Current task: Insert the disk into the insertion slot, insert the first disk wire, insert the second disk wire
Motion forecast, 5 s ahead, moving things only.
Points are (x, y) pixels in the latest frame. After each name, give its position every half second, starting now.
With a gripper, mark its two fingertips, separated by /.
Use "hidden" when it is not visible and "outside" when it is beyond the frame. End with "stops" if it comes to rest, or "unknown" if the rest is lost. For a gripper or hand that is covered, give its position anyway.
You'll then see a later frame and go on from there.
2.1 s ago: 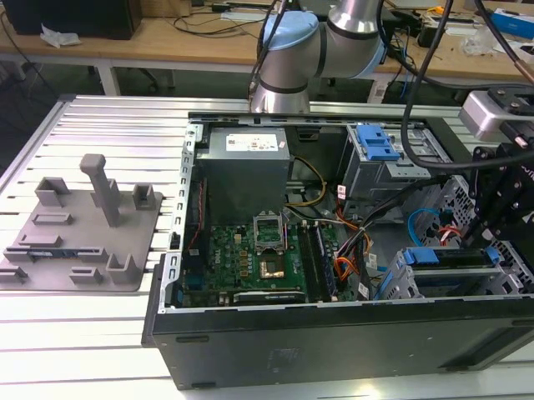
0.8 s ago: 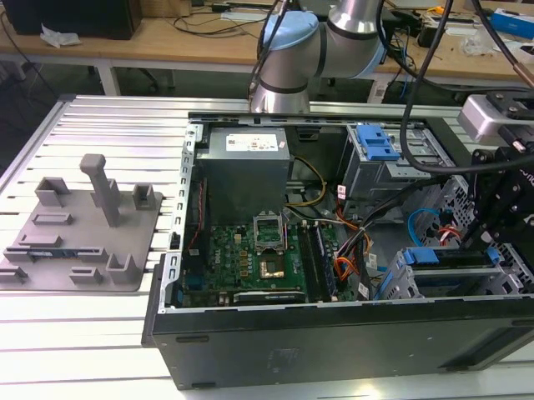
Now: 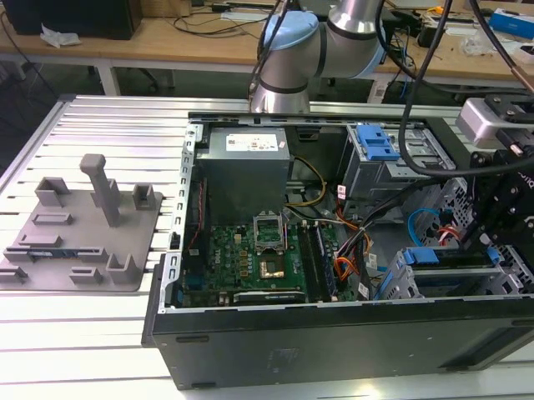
gripper: (468, 241)/(471, 245) (467, 242)/(469, 247) (465, 244)/(468, 248) (464, 233)/(475, 251) (472, 216)/(486, 238) (476, 212)/(490, 234) (477, 211)/(491, 233) (477, 210)/(491, 233) (477, 210)/(491, 233) (471, 202)/(485, 222) (467, 197)/(483, 215)

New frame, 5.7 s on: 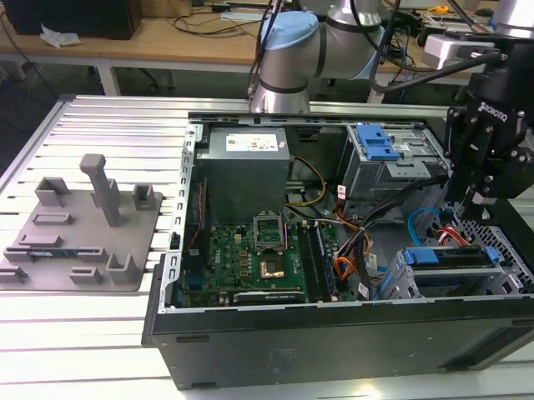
gripper: (450, 199)/(465, 215) (448, 201)/(464, 217) (441, 201)/(456, 216) (440, 203)/(457, 217) (438, 206)/(455, 220) (438, 206)/(455, 220) (438, 207)/(455, 220) (438, 207)/(455, 220) (438, 210)/(455, 222) (438, 210)/(450, 218) (436, 209)/(448, 218)

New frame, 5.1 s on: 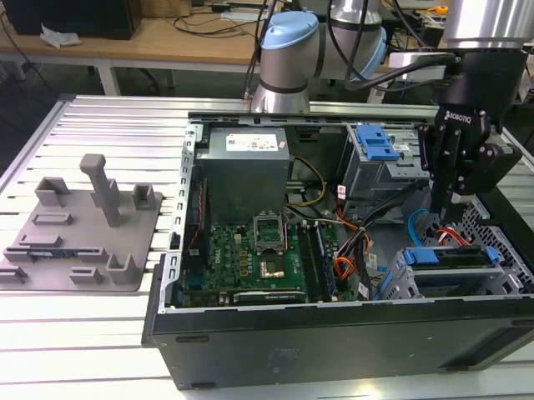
gripper: (436, 209)/(447, 218) (437, 211)/(444, 217) (435, 212)/(441, 217) (436, 214)/(439, 216) (433, 212)/(436, 214) (439, 213)/(442, 215) (442, 218)/(445, 221) (440, 219)/(443, 222) (444, 216)/(447, 220) (445, 217)/(447, 221) (452, 223)/(454, 227)

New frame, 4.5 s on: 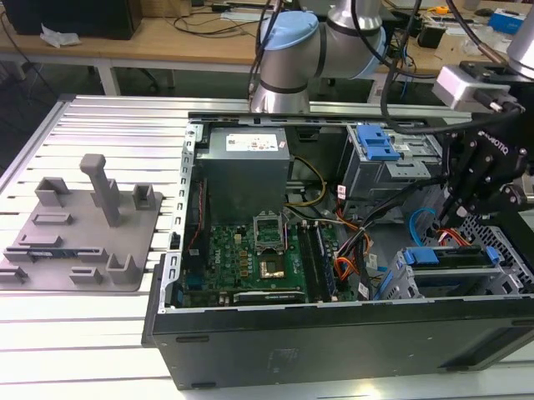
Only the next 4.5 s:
blue SATA data cable: (422, 222) (426, 224) (428, 226) stops
gripper: (445, 217)/(447, 221) (452, 223)/(454, 227) (456, 229)/(458, 234) (456, 230)/(458, 234) (456, 230)/(458, 235) (455, 230)/(458, 235) stops

